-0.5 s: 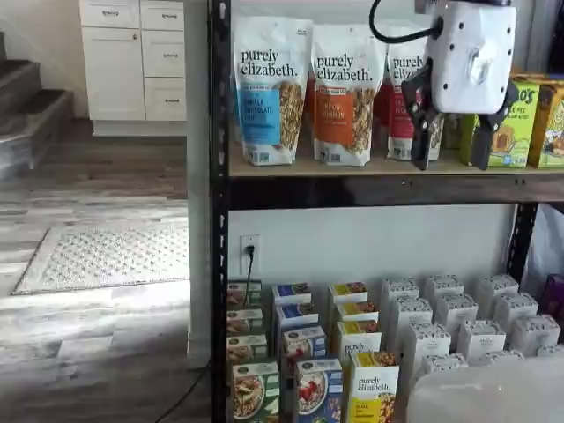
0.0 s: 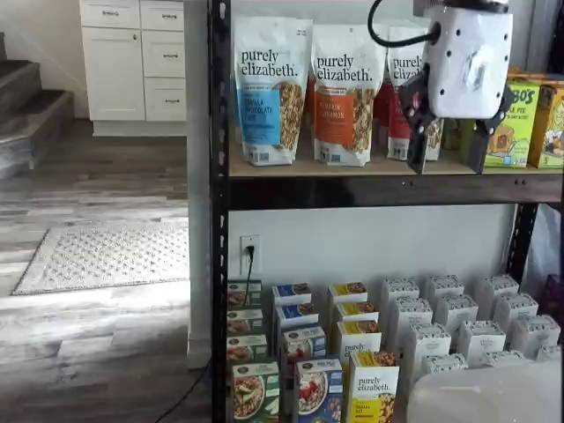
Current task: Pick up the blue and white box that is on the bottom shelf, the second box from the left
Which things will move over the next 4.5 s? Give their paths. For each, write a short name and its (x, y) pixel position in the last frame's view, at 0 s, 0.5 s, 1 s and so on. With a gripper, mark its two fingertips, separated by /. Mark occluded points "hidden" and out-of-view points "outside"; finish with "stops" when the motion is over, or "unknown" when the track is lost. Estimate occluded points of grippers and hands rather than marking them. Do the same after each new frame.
robot gripper: (417, 173)/(477, 173) (399, 205)/(456, 205) (382, 237)/(435, 238) (364, 268)/(414, 270) (344, 295)/(393, 296) (325, 321)/(371, 322) (315, 340)/(358, 339) (317, 345)/(358, 344) (317, 351)/(357, 349) (315, 357)/(353, 354)

